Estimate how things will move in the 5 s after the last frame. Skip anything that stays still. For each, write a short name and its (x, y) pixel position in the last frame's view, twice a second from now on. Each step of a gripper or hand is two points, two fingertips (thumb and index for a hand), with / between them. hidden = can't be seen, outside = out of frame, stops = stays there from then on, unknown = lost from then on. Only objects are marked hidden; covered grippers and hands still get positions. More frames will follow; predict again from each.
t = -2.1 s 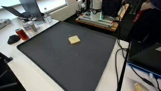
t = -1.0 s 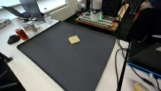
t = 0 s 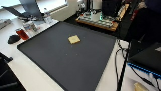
white plastic scraper: hidden hidden hidden hidden hidden (86, 7) (85, 15) (79, 25) (81, 27) (86, 31) (85, 37)
gripper: outside outside outside outside (89, 4)/(90, 4) (88, 7)/(88, 7) (87, 15)/(88, 15) (82, 24)/(82, 24) (83, 25)/(84, 26) (90, 28)/(91, 29) (88, 35)/(88, 36)

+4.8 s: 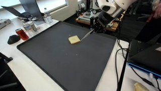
white plastic scraper: (87, 35) (81, 40) (76, 42) (72, 42) (68, 39) (66, 38) (62, 34) (57, 31) (58, 26) (61, 22) (64, 20)
human hand on the left: (159, 15)/(154, 17) (154, 13)/(147, 16) (141, 7)/(135, 10) (132, 4)/(126, 6) outside outside outside outside outside outside outside
gripper: (90, 33)/(90, 33) (84, 38)/(84, 38) (81, 41)/(81, 41) (74, 38)/(74, 38) (71, 35)/(71, 35) (70, 34)/(71, 35) (66, 31)/(66, 31) (61, 28)/(61, 28) (62, 25)/(62, 25) (65, 21)/(65, 21) (69, 20)/(69, 20)

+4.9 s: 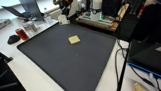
white plastic scraper: (64, 20) (66, 19) (67, 18) (69, 15) (77, 18) (77, 22) (77, 24) (77, 24) (78, 25) (77, 27) (75, 30)
gripper: (68, 20)/(68, 20) (71, 19)/(71, 19) (71, 18)/(71, 18) (72, 15)/(72, 15) (79, 18)/(80, 18) (80, 21)/(81, 21) (79, 22)/(79, 22) (79, 23)/(80, 23) (81, 24)/(82, 24) (81, 26)/(81, 26) (79, 29)/(79, 30)

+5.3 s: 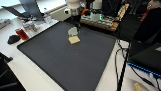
white plastic scraper: (74, 32) (73, 33) (73, 34) (72, 35) (72, 36) (72, 36) (71, 36) (69, 36) (68, 36) stops
gripper: (78, 31)/(78, 31) (77, 32)/(77, 32) (77, 33)/(77, 34) (77, 34)/(77, 34) (76, 35)/(76, 35) (76, 35)/(76, 35) (75, 35)/(75, 35) (74, 35)/(74, 36) (72, 35)/(72, 35) stops

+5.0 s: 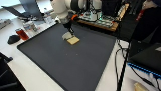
white plastic scraper: (68, 36) (67, 36) (67, 34) (68, 31) (69, 29) (70, 27) (72, 28) (74, 29) (76, 30) (72, 31) (67, 31)
gripper: (72, 35)/(72, 35) (72, 34)/(72, 34) (71, 32)/(72, 32) (73, 30)/(74, 30) (74, 29)/(74, 30) (74, 29)/(74, 29) (80, 28)/(80, 29) (85, 30)/(85, 30) (82, 31)/(82, 31) (75, 30)/(75, 31) (71, 30)/(71, 30)

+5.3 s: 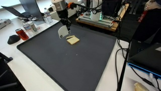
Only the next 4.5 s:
white plastic scraper: (64, 32) (60, 30) (57, 30) (58, 29) (61, 27) (64, 26) (64, 22) (63, 18) (67, 19) (71, 19)
gripper: (68, 30)/(69, 30) (64, 30)/(64, 30) (61, 28)/(61, 28) (63, 28)/(63, 28) (66, 27)/(66, 27) (69, 26)/(69, 26) (71, 22)/(71, 22) (69, 21)/(69, 21) (78, 23)/(78, 23) (77, 22)/(77, 23)

